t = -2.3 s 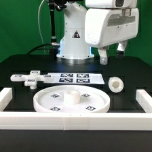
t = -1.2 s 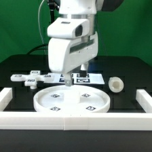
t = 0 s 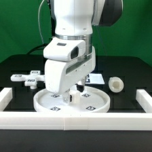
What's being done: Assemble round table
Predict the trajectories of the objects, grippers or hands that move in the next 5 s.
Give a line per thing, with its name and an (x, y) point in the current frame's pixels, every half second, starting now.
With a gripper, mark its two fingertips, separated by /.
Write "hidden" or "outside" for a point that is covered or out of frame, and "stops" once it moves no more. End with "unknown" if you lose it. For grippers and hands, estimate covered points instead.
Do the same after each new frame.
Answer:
white round tabletop: (72, 101) (78, 101) (85, 102) (93, 103) (100, 103) (103, 103) stops
gripper: (68, 102)/(79, 92) (70, 100)/(77, 94) (78, 102)/(85, 95) (92, 104)/(97, 97) (99, 104)/(104, 97) (103, 104)/(108, 97) (101, 103)/(108, 93) (95, 80)/(104, 73) (92, 77)/(103, 71) (93, 76)/(113, 73) (98, 76)/(121, 75)

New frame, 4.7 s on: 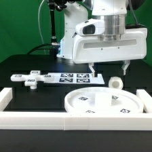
white cylindrical table leg: (116, 84) (116, 84) (116, 84) (116, 84) hidden hidden hidden hidden (114, 67) (116, 66) (115, 60)
gripper: (97, 77)/(119, 75) (99, 76)/(123, 76) (108, 77)/(131, 77) (108, 78)/(131, 78) (106, 80)/(128, 80) (104, 82)/(126, 82) (108, 87)/(125, 87) (110, 84)/(124, 84) (107, 69)/(121, 69) (107, 71)/(122, 70) (109, 61)/(126, 60)

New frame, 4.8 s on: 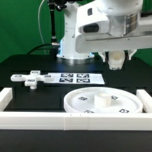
white cylindrical table leg: (116, 60) (114, 62) (111, 64) (107, 67) (106, 73) (105, 77) (105, 79) (105, 81) (104, 82) stops
gripper: (108, 60)/(124, 59) (107, 60)/(124, 58) (104, 54)/(122, 52) (97, 59)/(114, 57) (100, 63)/(116, 62) (98, 68)/(114, 67) (98, 69)/(114, 68) (97, 72)/(113, 71) (94, 73)/(117, 71) (91, 63)/(118, 61) (92, 62)/(118, 60)

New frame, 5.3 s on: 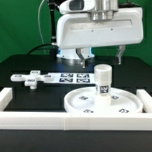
gripper: (88, 66)/(114, 64) (89, 71)/(115, 68) (93, 74)/(115, 71) (96, 74)/(112, 72) (95, 73)/(111, 73) (95, 71)/(108, 73) (102, 70)/(109, 73) (107, 70)/(110, 75) (104, 69)/(113, 74) (95, 71)/(115, 73) (91, 74)/(116, 73)

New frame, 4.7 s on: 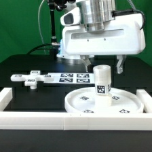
gripper: (92, 72)/(116, 73) (90, 74)/(117, 72) (91, 77)/(116, 73) (94, 80)/(114, 74) (100, 80)/(112, 73) (105, 79)/(106, 72) (106, 81)/(100, 73) (104, 80)/(100, 75) (101, 80)/(102, 75) (100, 79)/(110, 76) (99, 79)/(113, 77)

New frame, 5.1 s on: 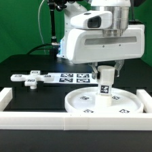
gripper: (98, 79)/(113, 77) (97, 78)/(114, 78) (98, 77)/(114, 79) (101, 77)/(112, 80) (107, 76)/(110, 81) (105, 74)/(112, 81) (102, 75)/(117, 80) (96, 77)/(120, 77) (94, 79)/(121, 75) (96, 80)/(119, 74) (102, 82)/(117, 74)

